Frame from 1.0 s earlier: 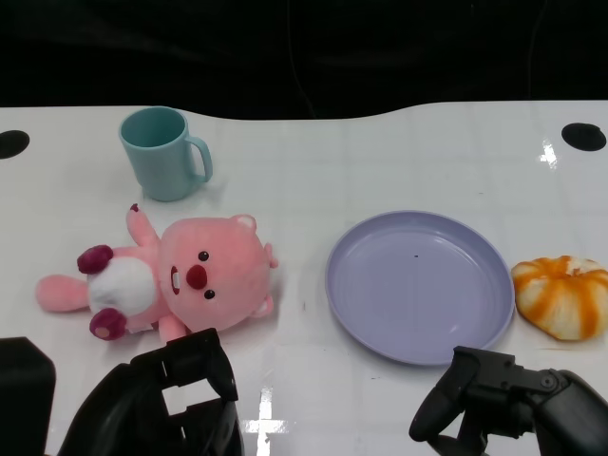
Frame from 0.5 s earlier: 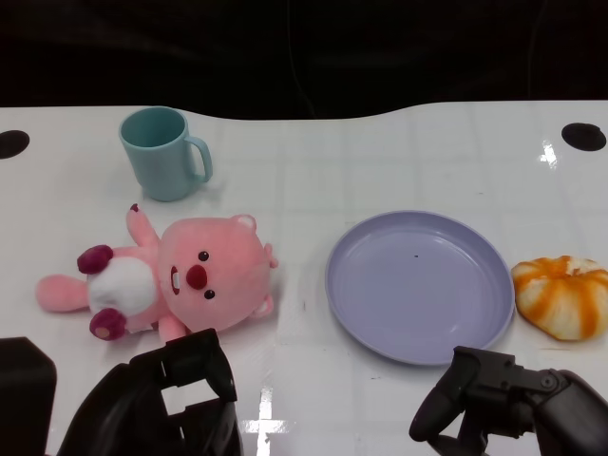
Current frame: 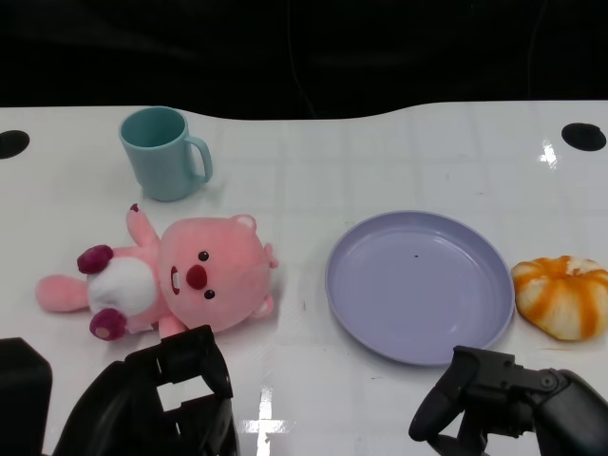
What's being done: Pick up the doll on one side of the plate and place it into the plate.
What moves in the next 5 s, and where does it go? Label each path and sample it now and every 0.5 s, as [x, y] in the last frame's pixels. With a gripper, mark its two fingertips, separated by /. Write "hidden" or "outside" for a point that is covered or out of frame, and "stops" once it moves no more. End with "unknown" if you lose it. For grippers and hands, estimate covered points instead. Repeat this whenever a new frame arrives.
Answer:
pink plush doll: [173, 278] [173, 278] [173, 278] [173, 278] [173, 278] [172, 275] [168, 268] [170, 275] [183, 280] [229, 262] [325, 235]
left gripper: [234, 451]/[230, 396] [227, 389]/[228, 316] [212, 346]/[214, 252] [184, 330]/[183, 211] [162, 320]/[168, 209] [148, 310]/[159, 221] [142, 300]/[154, 236] [142, 303]/[157, 243] [155, 305]/[170, 241] [202, 281]/[215, 217] [297, 254]/[311, 185]
right gripper: [428, 439]/[413, 435] [420, 435]/[404, 432] [415, 433]/[399, 429] [415, 433]/[399, 429] [415, 433]/[399, 430] [414, 435]/[398, 433] [413, 441]/[397, 438] [414, 443]/[398, 439] [412, 441]/[396, 438] [408, 444]/[391, 441] [408, 451]/[392, 448]

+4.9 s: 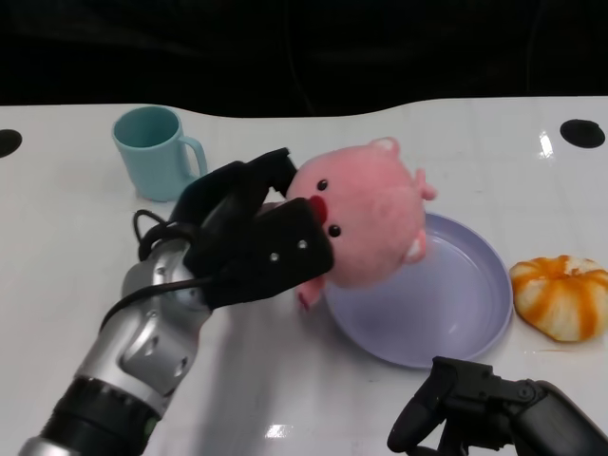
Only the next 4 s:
pink plush doll: [311, 234] [382, 241] [394, 249] [399, 255] stops
left gripper: [282, 252]/[296, 182] [355, 264]/[369, 197] [368, 267]/[382, 184] [372, 276]/[398, 162] [348, 293]/[367, 183] [324, 336]/[335, 236] [300, 418]/[305, 338] [276, 451]/[274, 384] [251, 453]/[244, 393]
right gripper: [408, 450]/[391, 447] [409, 454]/[392, 452] [409, 454]/[393, 452] [410, 454]/[394, 451] [416, 453]/[400, 450] [419, 451]/[402, 448] [417, 448]/[401, 446] [421, 448]/[405, 445] [428, 449]/[412, 445]

